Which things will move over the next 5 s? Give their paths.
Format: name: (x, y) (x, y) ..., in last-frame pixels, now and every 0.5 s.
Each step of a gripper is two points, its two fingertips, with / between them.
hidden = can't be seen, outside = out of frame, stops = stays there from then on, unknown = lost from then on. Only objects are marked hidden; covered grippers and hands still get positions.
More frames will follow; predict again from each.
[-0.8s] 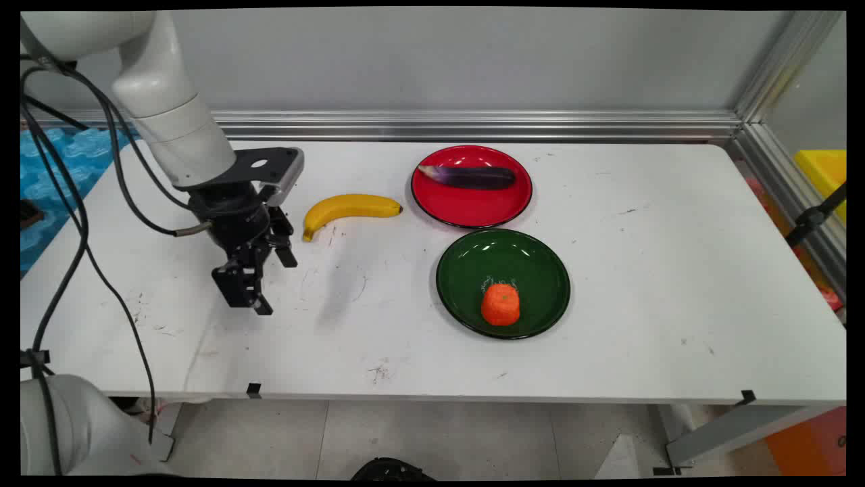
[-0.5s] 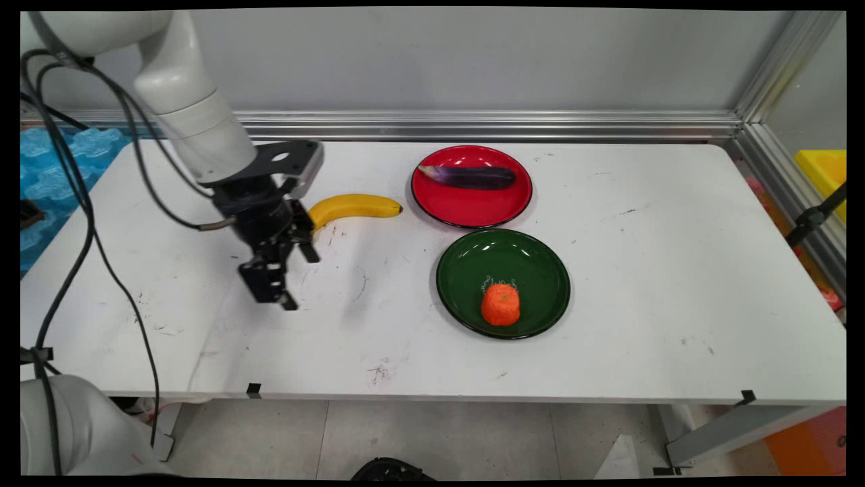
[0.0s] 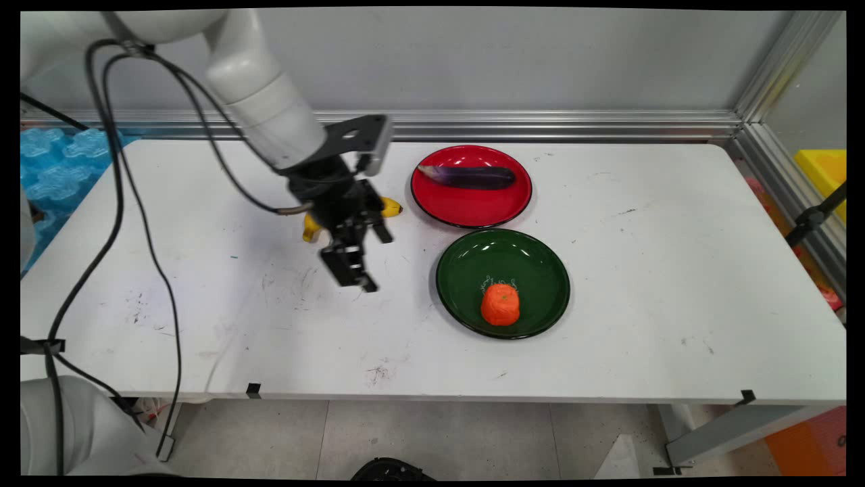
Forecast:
orange bell pepper: (500, 304) (500, 304) (500, 304) (500, 304) (500, 304) (503, 305) (510, 283) (501, 233) (486, 203) (476, 195) (472, 197)
black robot gripper: (373, 288)/(389, 239) (444, 284)/(456, 236) (477, 300)/(485, 250) (494, 312)/(500, 262) (502, 317)/(508, 274) (510, 318)/(514, 284) (517, 295)/(518, 261) (508, 242)/(508, 212) (493, 213)/(493, 184) (483, 205)/(483, 178) (479, 205)/(479, 180)

